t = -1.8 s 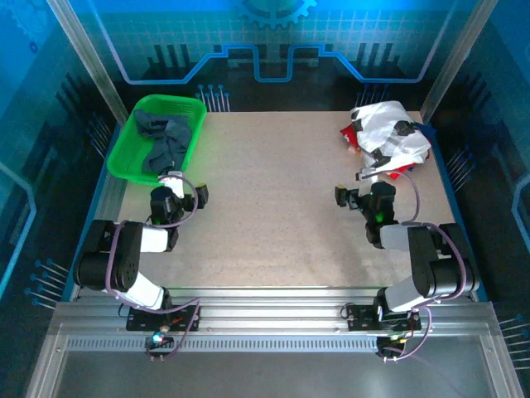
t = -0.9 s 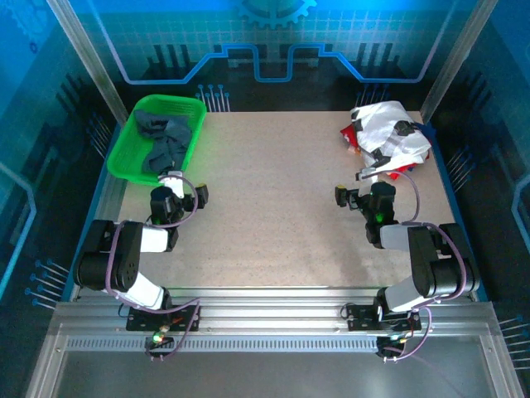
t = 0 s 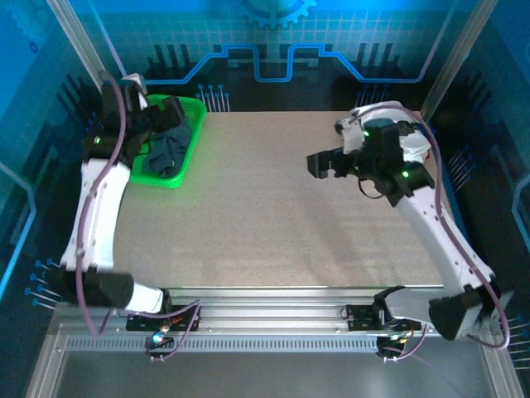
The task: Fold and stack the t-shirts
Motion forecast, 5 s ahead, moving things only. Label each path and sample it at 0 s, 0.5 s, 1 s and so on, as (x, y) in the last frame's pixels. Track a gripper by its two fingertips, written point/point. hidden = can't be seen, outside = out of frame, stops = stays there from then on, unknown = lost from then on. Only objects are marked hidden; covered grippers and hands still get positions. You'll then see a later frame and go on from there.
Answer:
dark blue t-shirt: (165, 141) (165, 141) (165, 141) (166, 139) (188, 143) (242, 160) (296, 177) (307, 180) stops
robot's left gripper: (141, 118)/(174, 107) (147, 149)/(174, 139) (155, 162)/(178, 152) (168, 157)/(170, 155) (162, 122)/(163, 121) (193, 42)/(194, 42) (261, 156)/(278, 147) (235, 183)/(256, 169) (245, 199)/(260, 187) (253, 194)/(263, 185) (259, 189)/(259, 189)
robot's right gripper: (310, 159)/(337, 152) (272, 164)/(295, 157) (272, 171)/(295, 166) (275, 169)/(299, 164) (282, 170)/(307, 168) (301, 159)/(325, 162) (339, 162)/(362, 171) (304, 195)/(329, 190) (299, 195)/(320, 192) (296, 190)/(314, 190) (306, 188)/(306, 188)

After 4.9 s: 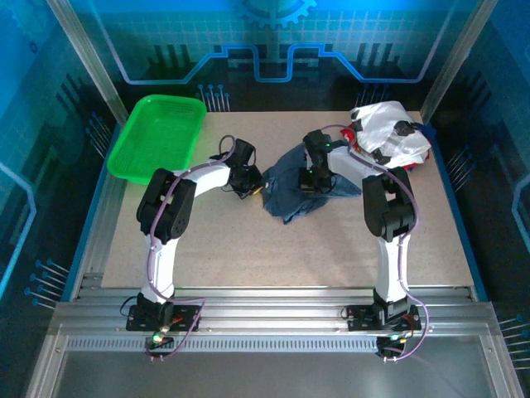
dark blue t-shirt: (308, 180) (297, 180) (286, 169) (275, 157) (266, 158) (268, 188) (271, 201) stops
robot's left gripper: (259, 189)/(259, 189) (252, 168)/(252, 168) (217, 121)/(217, 121) (194, 93)/(195, 93) (184, 64)/(184, 64) (219, 122)/(241, 112) (196, 199)/(220, 182) (190, 272)/(213, 255) (195, 267)/(211, 255) (207, 252)/(207, 251) (207, 243)/(207, 243)
robot's right gripper: (305, 190)/(306, 190) (318, 155)/(319, 155) (363, 116)/(363, 116) (377, 111)/(377, 112) (382, 120)/(383, 121) (361, 146)/(376, 155) (357, 195)/(378, 205) (353, 235)/(374, 249) (361, 231)/(379, 247) (365, 229)/(380, 243) (369, 225)/(376, 232)

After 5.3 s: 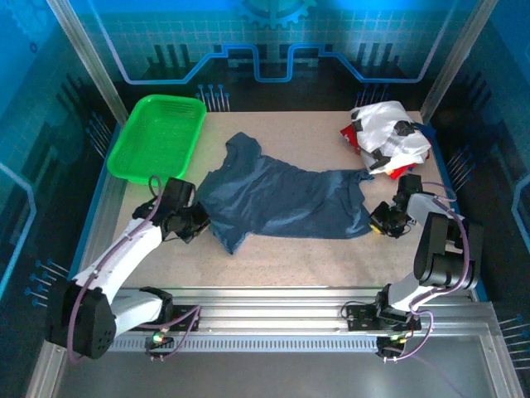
dark blue t-shirt: (273, 197) (280, 176) (254, 167) (234, 179) (275, 201) (273, 207) (271, 211) (271, 211) (272, 209) (272, 203) (272, 201)
robot's left gripper: (207, 224)/(207, 224) (194, 149)/(195, 149) (136, 76)/(136, 76) (80, 54)/(80, 54) (187, 53)/(187, 52) (203, 78)/(225, 65) (203, 148)/(229, 137) (222, 199)/(235, 192) (225, 188)/(235, 182) (230, 158)/(239, 153) (225, 154)/(243, 144)
robot's right gripper: (373, 226)/(374, 227) (390, 153)/(390, 153) (422, 102)/(422, 103) (434, 115)/(434, 116) (402, 101)/(403, 102) (365, 98)/(379, 115) (349, 160)/(372, 172) (345, 204)/(351, 208) (346, 189)/(351, 193) (340, 170)/(349, 177) (335, 165)/(355, 178)

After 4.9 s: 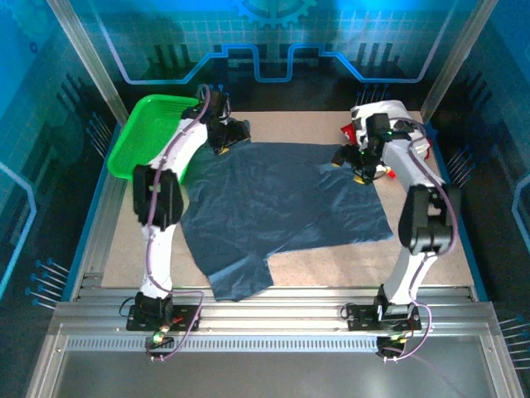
dark blue t-shirt: (272, 201) (272, 201) (271, 195) (270, 193) (270, 191) (269, 190) (269, 190) (268, 192) (268, 194) (268, 196) (268, 198)
robot's left gripper: (228, 149)/(245, 139) (213, 212)/(230, 202) (217, 189)/(231, 181) (214, 177)/(235, 164) (197, 208)/(220, 191) (184, 267)/(206, 247) (194, 282)/(212, 269) (199, 276)/(208, 270) (197, 266)/(197, 266) (186, 261)/(186, 261) (181, 260)/(181, 260)
robot's right gripper: (335, 165)/(353, 178) (336, 173)/(358, 185) (361, 199)/(383, 216) (366, 228)/(385, 244) (366, 239)/(374, 247) (370, 243)/(371, 243) (370, 241)/(370, 242) (370, 240)/(370, 240) (375, 234)/(375, 235) (377, 242)/(378, 242) (378, 248)/(379, 249)

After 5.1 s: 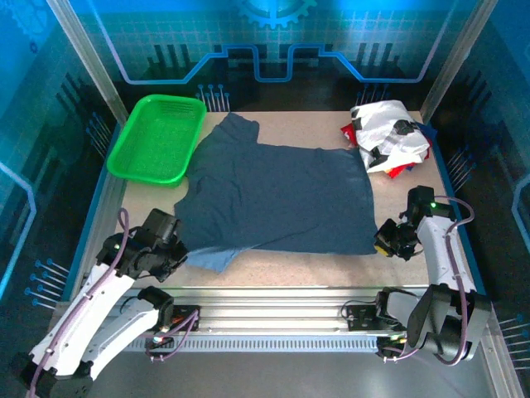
dark blue t-shirt: (267, 198) (270, 184) (272, 182) (272, 178) (272, 177) (272, 177) (272, 177) (272, 177) (271, 186) (269, 204) (270, 209)
robot's left gripper: (181, 259)/(181, 259) (192, 214)/(192, 214) (206, 180)/(206, 180) (212, 160)/(212, 160) (211, 154)/(231, 149) (200, 216)/(220, 204) (189, 226)/(208, 215) (188, 221)/(199, 216) (189, 222)/(190, 222) (185, 252)/(187, 251) (176, 247)/(194, 233)
robot's right gripper: (378, 248)/(379, 249) (381, 222)/(382, 223) (381, 210)/(382, 210) (381, 199)/(381, 199) (371, 180)/(386, 191) (364, 212)/(381, 225) (363, 217)/(379, 228) (375, 217)/(378, 218) (379, 220)/(380, 220) (383, 235)/(384, 235) (373, 225)/(393, 239)

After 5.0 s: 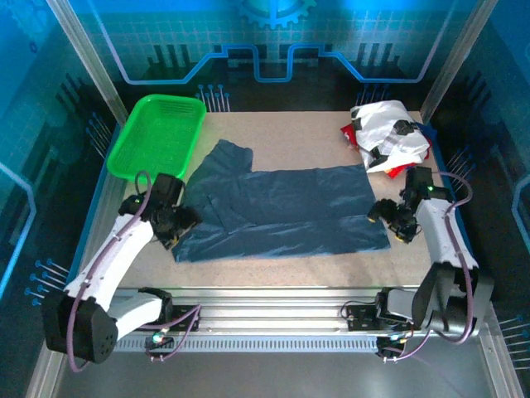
robot's left gripper: (177, 239)/(196, 225) (219, 226)/(233, 214) (225, 233)/(236, 223) (231, 234)/(234, 231) (236, 216)/(236, 216) (245, 202)/(247, 201) (234, 184)/(251, 173) (207, 237)/(217, 231) (204, 250)/(215, 242) (202, 228)/(221, 214) (196, 167)/(218, 155)
robot's right gripper: (372, 219)/(394, 234) (334, 197)/(360, 204) (332, 197)/(358, 203) (332, 197)/(357, 203) (332, 197)/(357, 203) (331, 199)/(357, 205) (333, 206)/(360, 212) (347, 220)/(363, 224) (356, 239)/(371, 242) (359, 225)/(375, 230) (356, 230)/(369, 235)

